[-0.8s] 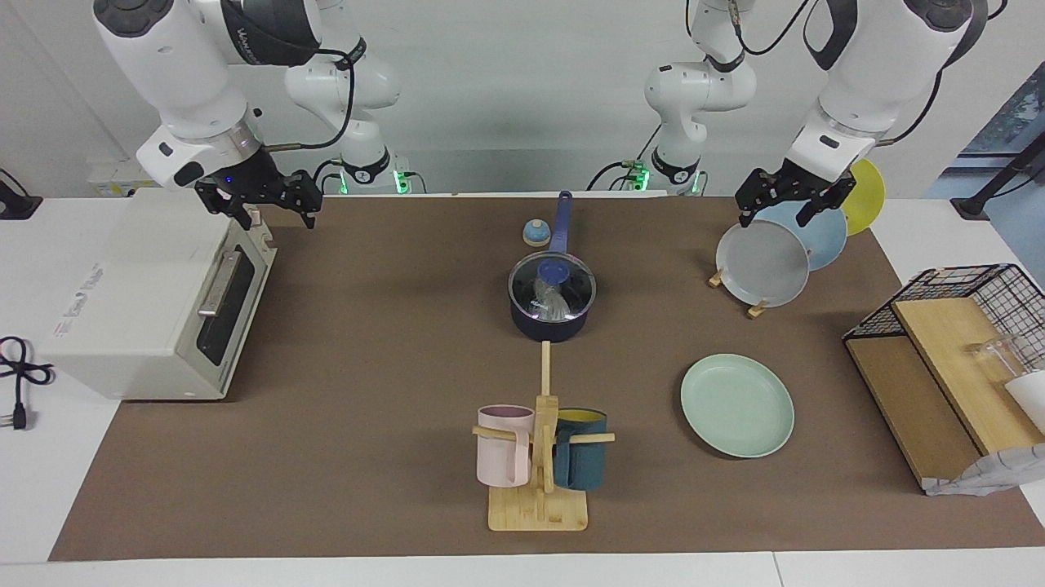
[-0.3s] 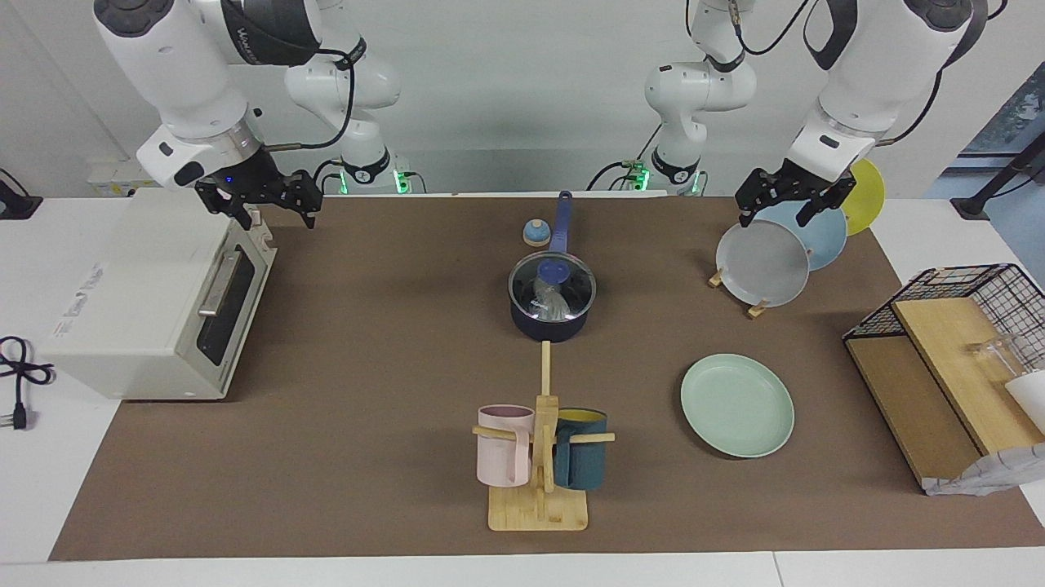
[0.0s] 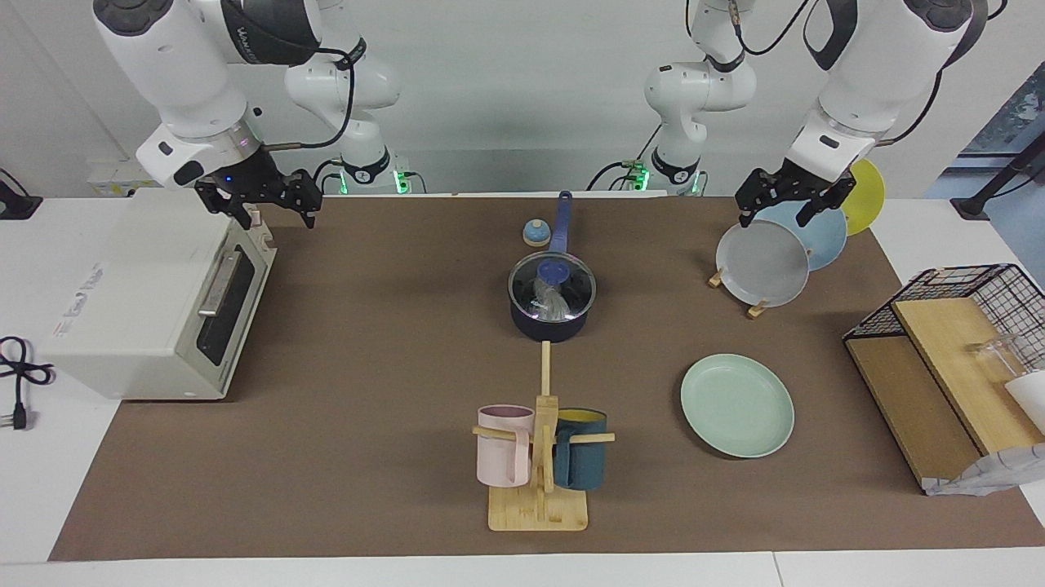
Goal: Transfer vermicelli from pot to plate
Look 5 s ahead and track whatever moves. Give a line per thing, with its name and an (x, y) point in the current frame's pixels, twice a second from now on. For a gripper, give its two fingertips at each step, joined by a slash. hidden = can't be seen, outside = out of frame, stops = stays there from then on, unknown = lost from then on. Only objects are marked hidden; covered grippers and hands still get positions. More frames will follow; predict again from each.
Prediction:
glass lid with blue knob: (552, 287) (552, 287) (552, 287) (552, 287) (552, 287) (552, 287) (552, 287) (551, 288) (544, 290) (469, 314) (407, 333)
robot's left gripper: (747, 224)/(800, 222) (747, 224)/(800, 222) (747, 224)/(800, 222) (747, 224)/(800, 222) (747, 224)/(800, 222) (747, 224)/(800, 222) (747, 224)/(800, 222) (747, 224)/(800, 222) (746, 224)/(799, 222) (740, 224)/(794, 223) (586, 264)/(634, 261)
robot's right gripper: (251, 225)/(310, 224) (277, 228)/(335, 224) (446, 241)/(500, 241) (513, 261)/(562, 266) (530, 264)/(578, 268) (538, 269)/(583, 272) (537, 272)/(576, 275) (537, 273)/(568, 275) (531, 273)/(563, 274) (449, 298)/(485, 295) (383, 322)/(417, 317)

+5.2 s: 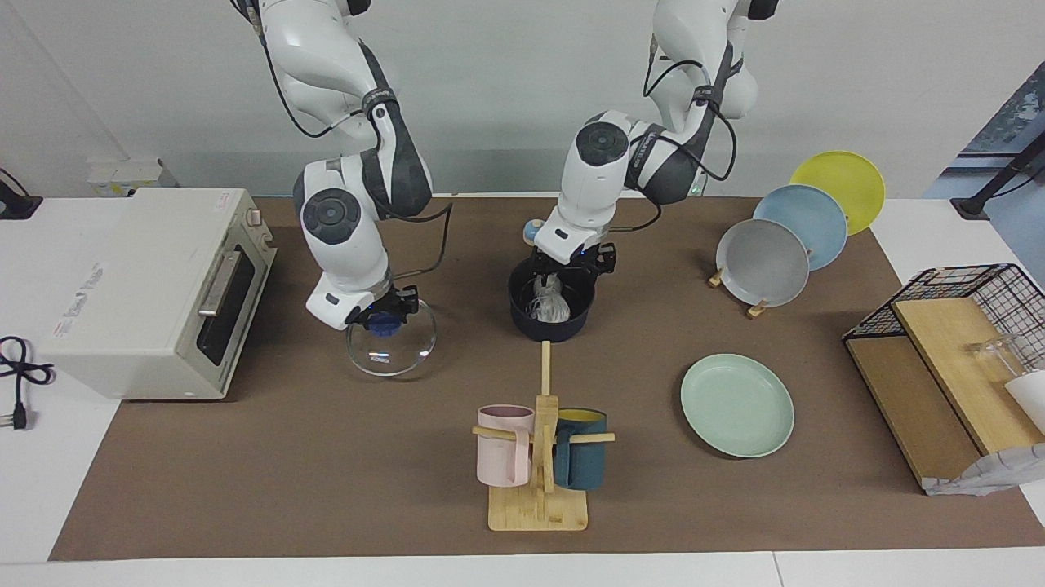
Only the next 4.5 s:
white vermicelli bundle: (550, 300) (550, 300) (550, 300) (555, 302) (604, 284) (744, 345) (746, 396) (746, 408) stops
robot's left gripper: (546, 284)/(591, 283) (532, 300)/(575, 299) (530, 304)/(571, 303) (547, 308)/(557, 308) (605, 270)/(614, 269) (752, 333)/(760, 331) (756, 393)/(764, 392) (749, 404)/(764, 403) (778, 336)/(830, 331) (777, 235)/(830, 229)
robot's right gripper: (371, 325)/(404, 320) (361, 330)/(392, 323) (358, 327)/(393, 320) (341, 323)/(387, 314) (265, 247)/(323, 243) (243, 232)/(301, 230) (237, 226)/(295, 224) stops

